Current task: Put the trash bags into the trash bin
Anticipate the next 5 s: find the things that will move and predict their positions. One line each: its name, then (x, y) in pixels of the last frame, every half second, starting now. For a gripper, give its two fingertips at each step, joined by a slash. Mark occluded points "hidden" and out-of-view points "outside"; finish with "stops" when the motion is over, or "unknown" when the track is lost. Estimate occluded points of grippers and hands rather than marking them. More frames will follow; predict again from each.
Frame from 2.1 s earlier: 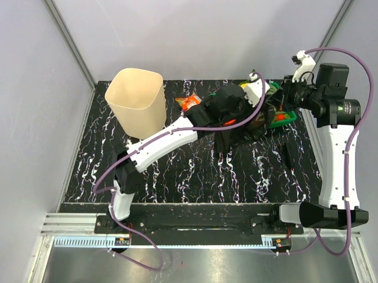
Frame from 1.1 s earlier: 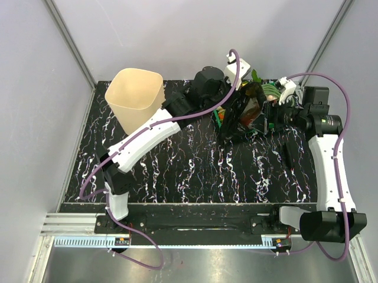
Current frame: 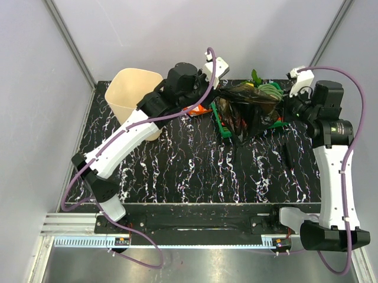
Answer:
unfolded black trash bag: (247, 113) (256, 118) (262, 122) (256, 118) (253, 115) (251, 116) (247, 117) (246, 115) (242, 113) (245, 119) (250, 124)
left gripper: (221, 91)/(221, 94) (226, 95)/(222, 108) (258, 113)/(249, 138) (271, 118)/(266, 140) (279, 123)/(276, 142) (271, 128)/(269, 143) (246, 127)/(244, 133) (231, 124)/(229, 129) (206, 123)/(205, 127) (199, 133)/(198, 137) (202, 138)/(200, 144)
right gripper: (278, 105)/(278, 108) (283, 101)/(283, 105) (270, 94)/(270, 97) (265, 92)/(266, 95) (262, 90)/(262, 93) (263, 91)/(264, 94) (269, 93)/(269, 96) (279, 94)/(279, 97) (285, 94)/(286, 97) (289, 94)/(289, 97) (289, 95)/(289, 98)

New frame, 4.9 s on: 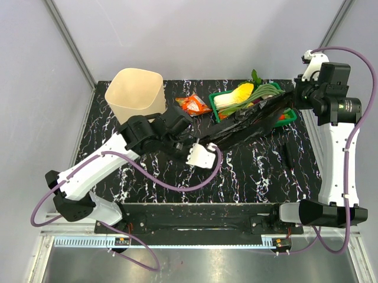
unfolded black trash bag: (249, 123) (255, 131) (262, 131) (265, 131) (262, 131) stops
beige trash bin: (136, 103) (136, 103) (136, 103) (136, 103) (136, 103) (136, 103) (136, 103) (137, 102) (148, 104) (172, 121) (178, 132)
left gripper: (200, 139)/(199, 142) (220, 132)/(210, 160) (173, 92)/(174, 124) (145, 68)/(149, 102) (142, 69)/(143, 102) (139, 72)/(139, 106) (143, 85)/(140, 116) (144, 95)/(141, 107) (154, 104)/(152, 110) (182, 118)/(179, 124) (197, 126)/(193, 132)
right gripper: (289, 95)/(290, 98) (284, 95)/(285, 98) (283, 95)/(284, 98) (282, 95)/(283, 98) (281, 96)/(282, 99) (280, 98)/(281, 101) (280, 98)/(281, 101) (280, 101)/(280, 104) stops

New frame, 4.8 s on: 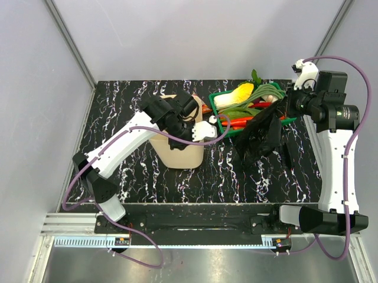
unfolded black trash bag: (260, 133) (260, 133) (260, 132) (256, 119) (248, 117) (240, 114) (232, 100) (220, 90) (205, 95) (199, 107) (197, 110)
left gripper: (194, 126)/(190, 132) (204, 124)/(200, 131) (211, 111)/(204, 147) (217, 75)/(227, 119) (226, 83)/(232, 108) (235, 92)/(236, 97) (214, 68)/(215, 73) (193, 52)/(194, 56) (184, 57)/(185, 61) (195, 71)/(195, 75) (196, 74)/(197, 78)
right gripper: (280, 101)/(281, 104) (280, 101)/(281, 104) (280, 98)/(281, 101) (276, 79)/(277, 82) (274, 76)/(275, 79) (271, 73)/(272, 76) (268, 63)/(269, 67) (269, 58)/(265, 65) (267, 71)/(256, 83) (248, 102)/(242, 113) (246, 121)/(236, 137)

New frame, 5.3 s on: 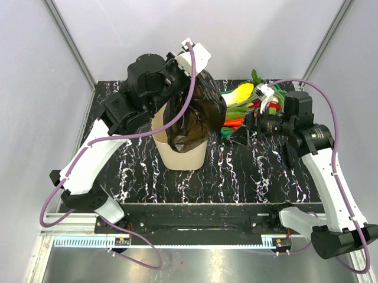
unfolded black trash bag: (194, 111) (191, 112) (195, 111) (200, 111) (206, 109) (203, 107) (202, 118) (200, 117) (198, 115) (195, 117) (192, 120)
left gripper: (196, 74)/(197, 78) (195, 74)/(196, 78) (196, 77)/(197, 81) (198, 80)/(198, 84) (193, 81)/(193, 85) (183, 86)/(184, 91) (190, 96)/(190, 100) (182, 100)/(183, 104) (174, 104)/(175, 109) (171, 105)/(172, 109) (171, 106)/(172, 110)
right gripper: (235, 127)/(226, 139) (222, 125)/(214, 135) (219, 117)/(211, 128) (216, 109)/(207, 122) (228, 97)/(226, 103) (228, 91)/(228, 95) (225, 86)/(225, 90) (224, 89)/(225, 93) (223, 93)/(224, 96) (223, 98)/(223, 101) (223, 103)/(223, 107)

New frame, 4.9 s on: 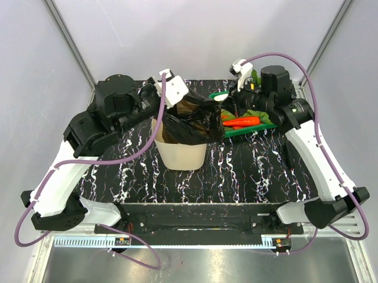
unfolded black trash bag: (192, 119) (195, 127) (192, 132) (189, 135) (188, 140) (187, 141) (186, 139) stops
left gripper: (171, 104)/(171, 108) (175, 122)/(175, 126) (172, 136)/(172, 140) (167, 146)/(167, 149) (163, 152)/(163, 156) (164, 151)/(164, 155) (169, 148)/(169, 152) (171, 146)/(171, 150) (173, 144)/(173, 148) stops
right gripper: (222, 103)/(223, 106) (226, 107)/(227, 110) (229, 114)/(228, 119) (231, 121)/(228, 129) (230, 126)/(226, 137) (225, 126)/(216, 144) (217, 125)/(208, 145) (213, 121)/(206, 140) (214, 122)/(206, 140) (214, 128)/(207, 144) (211, 132)/(207, 141)

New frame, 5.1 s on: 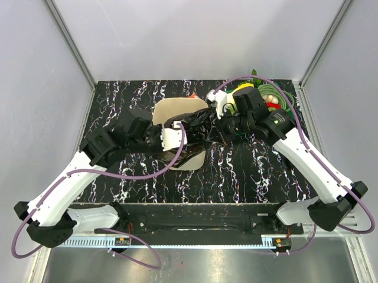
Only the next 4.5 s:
left gripper: (174, 141)/(174, 145) (161, 141)/(162, 145) (160, 146)/(160, 150) (162, 144)/(163, 148) (163, 143)/(164, 146) (163, 142)/(164, 145) (163, 139)/(165, 143) (160, 134)/(162, 137) (159, 129)/(161, 132) (160, 126)/(162, 129)
right gripper: (211, 133)/(207, 140) (216, 145)/(214, 149) (216, 145)/(214, 149) (217, 138)/(213, 156) (203, 130)/(199, 147) (213, 147)/(212, 152) (210, 140)/(210, 144) (210, 131)/(210, 135) (209, 120)/(211, 127) (206, 110)/(213, 122)

